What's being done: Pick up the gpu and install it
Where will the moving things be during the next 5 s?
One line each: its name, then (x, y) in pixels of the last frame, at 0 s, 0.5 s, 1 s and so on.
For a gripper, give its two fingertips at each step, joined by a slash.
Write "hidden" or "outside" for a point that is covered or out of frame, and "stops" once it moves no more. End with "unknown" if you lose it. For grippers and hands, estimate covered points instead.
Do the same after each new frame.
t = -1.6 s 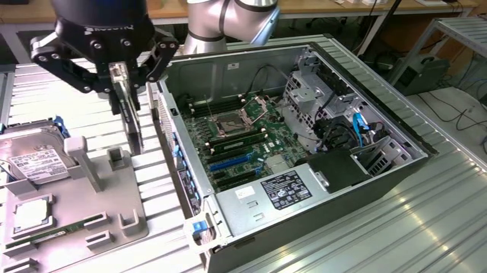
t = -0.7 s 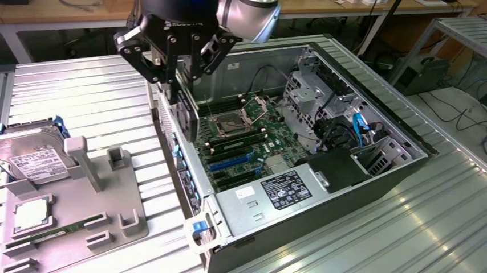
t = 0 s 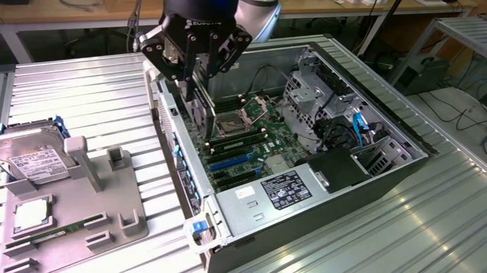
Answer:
graphics card: (199, 97) (209, 95) (219, 93) (228, 91) (237, 89) (247, 87) (255, 85) (257, 84) (261, 83) (269, 82) (269, 82)
gripper: (201, 95)/(189, 97) (212, 93)/(201, 95) (223, 91)/(212, 94) (232, 90)/(222, 92) (242, 88)/(232, 90) (251, 87)/(242, 89) (260, 85)/(250, 87) (261, 85)/(252, 87) (268, 84)/(259, 86) (277, 82)/(268, 84) (277, 82)/(268, 84)

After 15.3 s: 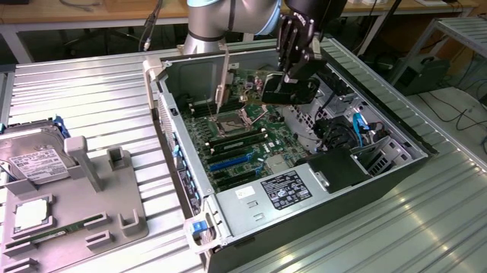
graphics card: (269, 86) (269, 87) (269, 88) (270, 89) (271, 90) (272, 92) (272, 93) (272, 96) (272, 101) (270, 103) (271, 105)
gripper: (281, 84)/(283, 91) (281, 84)/(284, 91) (281, 85)/(285, 91) (281, 85)/(286, 92) (281, 85)/(287, 92) (281, 86)/(287, 92) (281, 86)/(288, 93) (281, 87)/(288, 94) (279, 92)/(287, 97) stops

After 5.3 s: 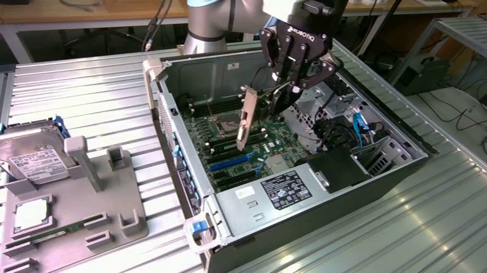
graphics card: (272, 106) (273, 107) (274, 108) (275, 109) (276, 110) (277, 110) (279, 111) (280, 112) (280, 114) (278, 116) (274, 118)

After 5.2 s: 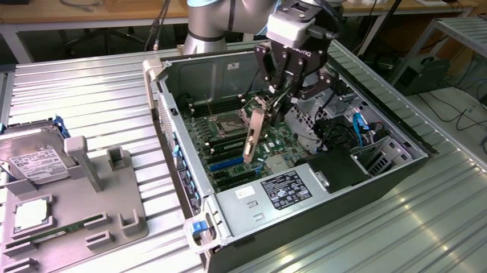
graphics card: (272, 119) (269, 120) (267, 120) (265, 122) (264, 124) (263, 129) (262, 133) (260, 135) (258, 137) (256, 136) (253, 135)
gripper: (276, 105)/(285, 109) (275, 106)/(284, 111) (275, 108)/(282, 113) (274, 110)/(281, 115) (272, 113)/(279, 119) (273, 119)/(280, 125) (272, 122)/(279, 128) (271, 125)/(276, 131) (270, 128)/(275, 134) (268, 129)/(273, 135) (265, 127)/(269, 133)

